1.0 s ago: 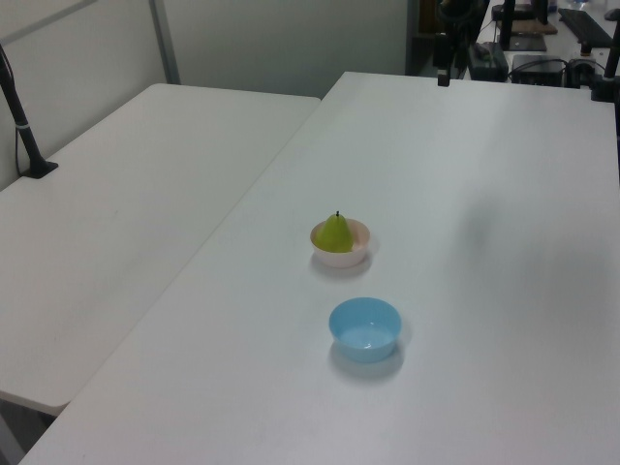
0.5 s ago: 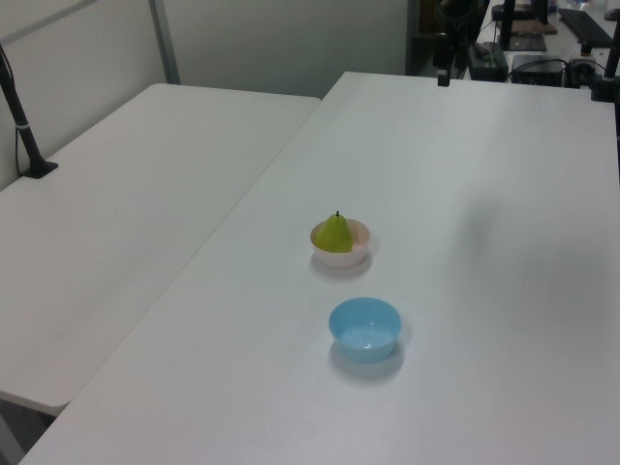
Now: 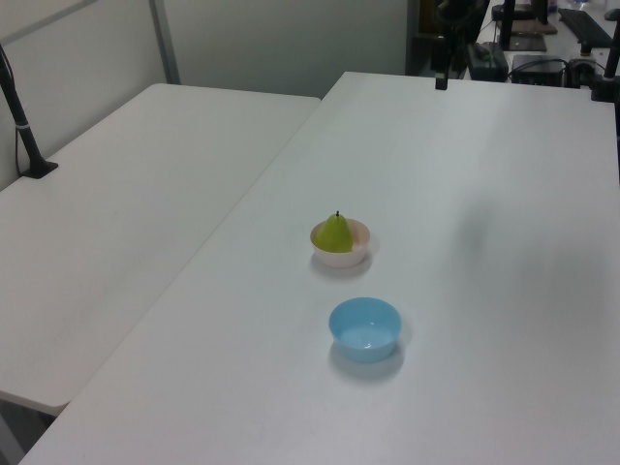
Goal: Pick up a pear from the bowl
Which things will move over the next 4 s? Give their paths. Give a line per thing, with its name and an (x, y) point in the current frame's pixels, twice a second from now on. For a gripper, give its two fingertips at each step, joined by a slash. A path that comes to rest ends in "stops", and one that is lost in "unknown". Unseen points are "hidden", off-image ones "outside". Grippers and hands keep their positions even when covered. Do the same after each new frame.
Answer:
green pear: (334, 235) (334, 235) (334, 235) (334, 235) (334, 236) (329, 233) (332, 210) (371, 166) (390, 171)
gripper: (456, 73)/(441, 91) (397, 133)/(383, 153) (356, 204)/(342, 229) (346, 216)/(332, 241) (342, 227)/(329, 253) (339, 232)/(329, 251) (336, 194)/(324, 212) (379, 147)/(369, 163) (402, 168)/(394, 185)

